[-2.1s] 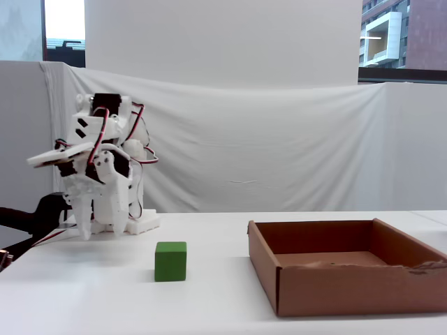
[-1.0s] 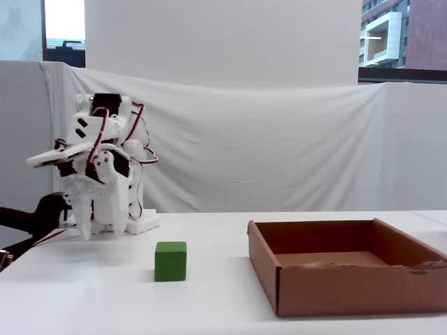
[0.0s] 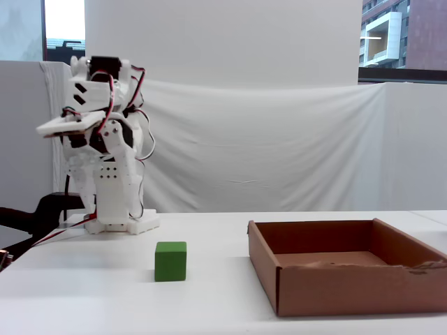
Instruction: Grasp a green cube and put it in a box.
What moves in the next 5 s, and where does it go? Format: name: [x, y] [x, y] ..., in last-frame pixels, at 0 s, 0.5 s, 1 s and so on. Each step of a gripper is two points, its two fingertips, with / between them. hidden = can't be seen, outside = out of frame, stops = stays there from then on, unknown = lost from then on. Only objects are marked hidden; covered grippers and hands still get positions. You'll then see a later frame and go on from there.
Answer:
white robot gripper: [92, 212]/[134, 212] [107, 219]/[148, 217] [123, 226]/[163, 221] [135, 232]/[174, 228] [141, 238]/[182, 237] [146, 244]/[189, 245] [149, 247]/[192, 248] [151, 251]/[194, 252] [149, 256]/[191, 259] [149, 260]/[191, 262] [149, 256]/[189, 259]

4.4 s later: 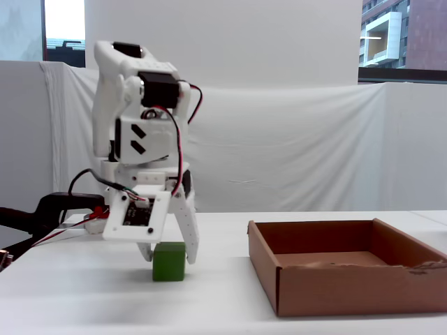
green cube: [169, 262] [167, 262] [166, 262] [166, 262] [164, 262] [162, 262] [162, 261] [164, 248] [184, 217] [223, 200] [264, 199]
white robot gripper: [149, 260]/[191, 263] [149, 257]/[189, 259] [149, 253]/[187, 256] [151, 250]/[187, 252] [150, 251]/[186, 253] [148, 254]/[184, 257] [146, 256]/[183, 259] [149, 244]/[185, 246] [168, 216]/[205, 215] [207, 203]/[242, 197] [248, 206]/[282, 196]

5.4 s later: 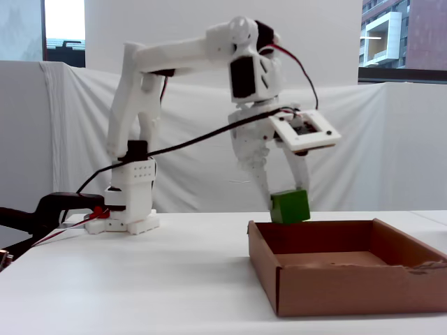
green cube: [290, 207] [286, 233] [288, 245] [287, 249] stops
white robot gripper: [273, 213]/[306, 203] [266, 232]/[301, 223] [270, 241]/[303, 237] [270, 243]/[303, 241] [241, 225]/[278, 223] [177, 216]/[219, 213] [105, 222]/[147, 218] [80, 236]/[118, 233] [74, 245]/[108, 242] [78, 241]/[110, 240] [79, 240]/[110, 239]

